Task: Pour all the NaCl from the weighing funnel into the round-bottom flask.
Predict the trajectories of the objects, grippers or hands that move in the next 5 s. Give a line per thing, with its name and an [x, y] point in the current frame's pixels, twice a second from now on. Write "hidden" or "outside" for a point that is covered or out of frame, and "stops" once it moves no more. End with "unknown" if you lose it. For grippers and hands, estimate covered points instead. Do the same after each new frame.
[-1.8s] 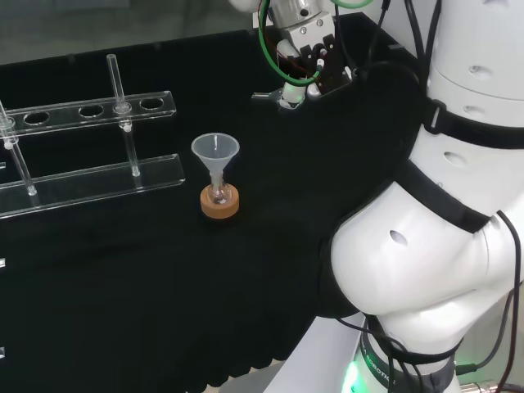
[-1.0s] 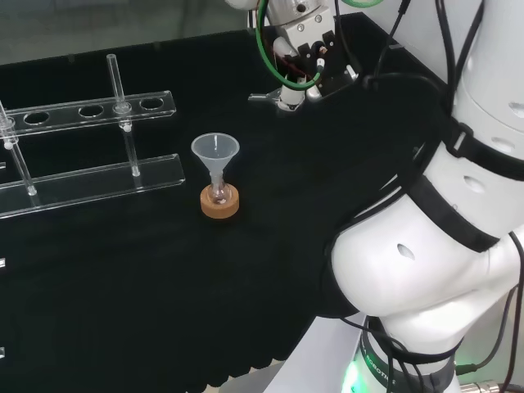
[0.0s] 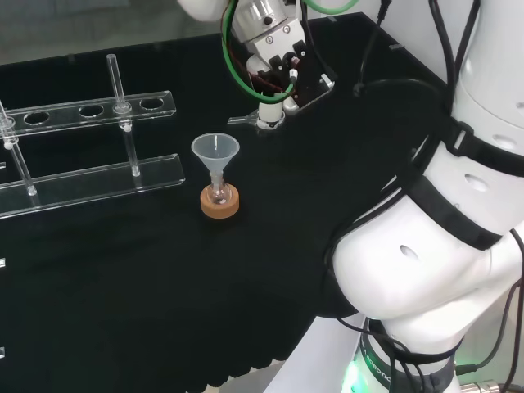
glass weighing funnel: [259, 120] [258, 125] [259, 126] [257, 128] [254, 129] [251, 129] stops
robot's hand: [277, 129] [276, 134] [274, 134] [274, 135] [272, 132] [268, 131] stops

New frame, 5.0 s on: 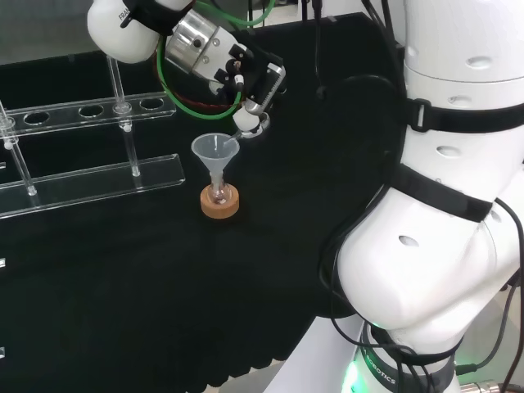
robot's hand: [267, 130] [267, 130] [267, 131] [267, 130] [265, 131] [263, 128] [262, 126] [263, 125] [263, 124] stops

